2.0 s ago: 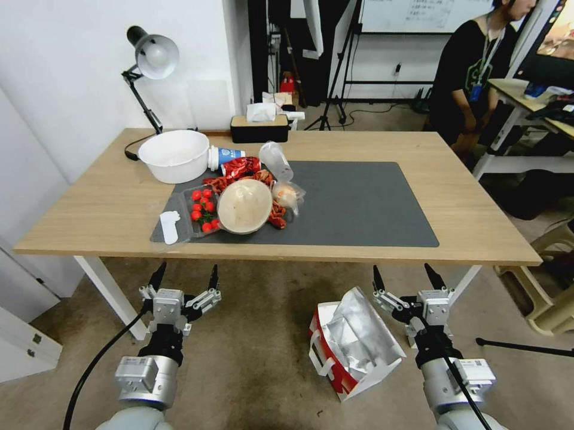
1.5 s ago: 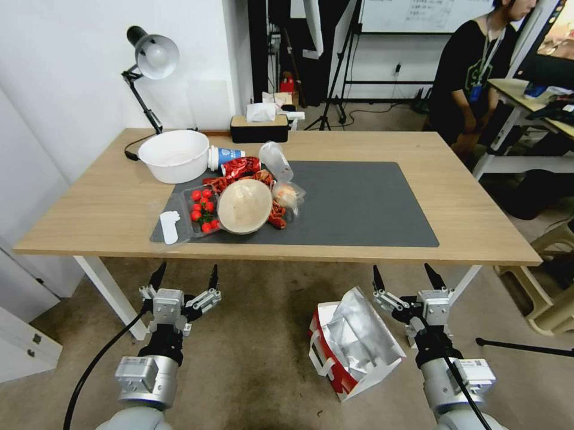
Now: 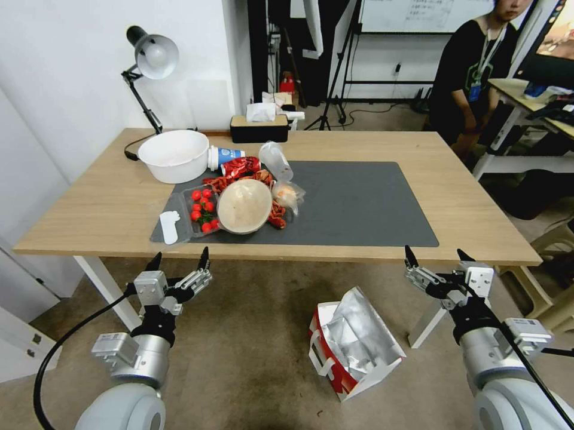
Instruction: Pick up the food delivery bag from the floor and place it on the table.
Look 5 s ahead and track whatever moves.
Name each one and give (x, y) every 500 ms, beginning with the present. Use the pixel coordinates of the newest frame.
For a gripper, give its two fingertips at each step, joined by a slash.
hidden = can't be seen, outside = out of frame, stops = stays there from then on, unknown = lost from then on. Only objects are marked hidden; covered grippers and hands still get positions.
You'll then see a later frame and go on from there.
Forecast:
red and white food delivery bag: (353, 345) (355, 343) (356, 341) (357, 339) (359, 337) (360, 334) (362, 332) (364, 330) (366, 327) (367, 324) (368, 322)

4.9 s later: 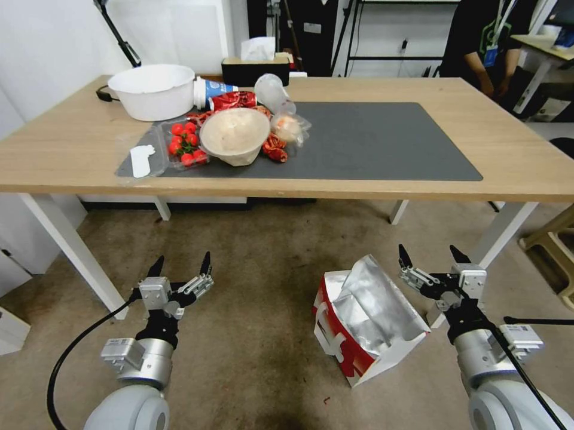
red and white food delivery bag: (368, 322) (370, 320) (371, 317) (372, 314) (374, 311) (376, 307) (377, 304) (379, 301) stops
robot's right gripper: (451, 247)/(402, 246) (451, 247)/(402, 246) (450, 246)/(401, 246) (450, 246)/(401, 245) (449, 246)/(401, 245) (449, 246)/(400, 246) (449, 245)/(400, 245) (448, 245)/(400, 244) (448, 245)/(399, 244) (448, 239)/(408, 241) (423, 226)/(390, 230)

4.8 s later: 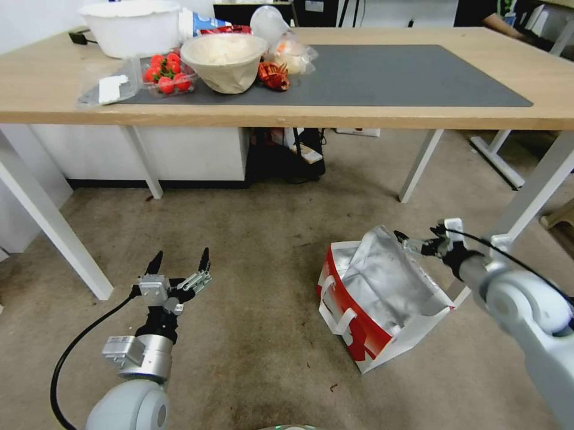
red and white food delivery bag: (380, 300) (380, 300) (380, 300) (381, 300) (382, 301) (391, 280) (387, 271) (372, 288) (366, 299) (360, 311) (358, 318)
robot's right gripper: (429, 227)/(395, 231) (404, 238)/(374, 244) (402, 248)/(383, 252) (397, 251)/(394, 252) (395, 253)/(395, 253) (394, 222)/(394, 223) (389, 208)/(389, 208) (374, 216)/(374, 216) (358, 231)/(358, 231) (356, 238)/(355, 238) (355, 241)/(355, 241)

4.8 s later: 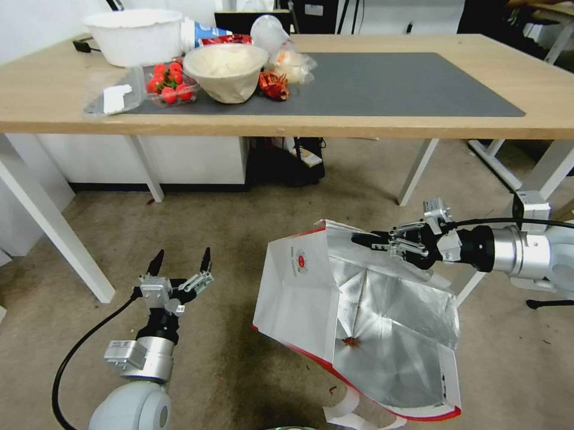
red and white food delivery bag: (359, 316) (356, 320) (355, 323) stops
robot's right gripper: (355, 240)/(355, 240) (354, 242)/(354, 242) (353, 244)/(353, 245) (353, 246)/(353, 246) (351, 249)/(351, 249) stops

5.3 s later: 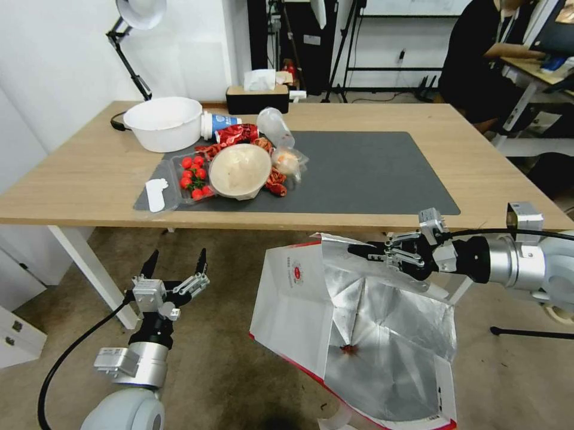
red and white food delivery bag: (355, 327) (355, 328) (356, 327) (356, 326) (356, 326) (356, 327) (355, 328) (352, 320) (346, 302) (348, 224) (381, 163)
robot's right gripper: (352, 251)/(352, 251) (352, 251)/(352, 251) (352, 250)/(352, 251) (352, 250)/(352, 250) (352, 250)/(352, 250) (353, 250)/(353, 251) (353, 250)/(353, 250) (352, 252)/(352, 252) (351, 250)/(351, 250) (365, 169)/(365, 169) (429, 89)/(429, 89)

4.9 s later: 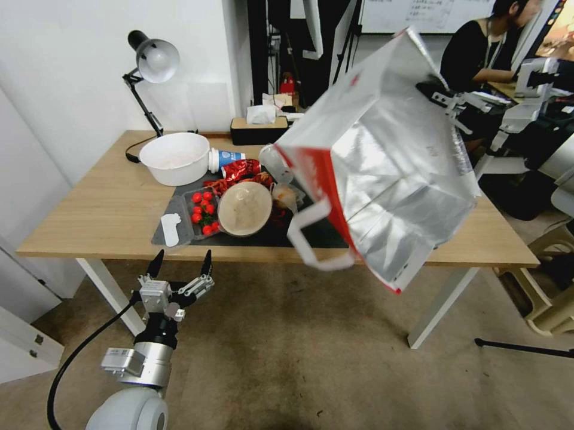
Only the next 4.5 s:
red and white food delivery bag: (378, 161) (393, 168) (401, 161) (411, 157) (417, 155) (422, 160) (423, 154) (414, 153) (403, 155) (392, 156)
robot's left gripper: (166, 250)/(211, 251) (169, 252)/(213, 253) (171, 254)/(216, 255) (171, 255)/(216, 256) (174, 256)/(218, 257) (177, 258)/(220, 259) stops
robot's right gripper: (424, 85)/(424, 85) (432, 108)/(431, 108) (446, 122)/(446, 122) (451, 126)/(451, 126) (455, 134)/(455, 134) (470, 132)/(470, 132) (474, 128)/(474, 128) (491, 123)/(473, 115) (493, 106)/(460, 94) (431, 151)/(396, 162)

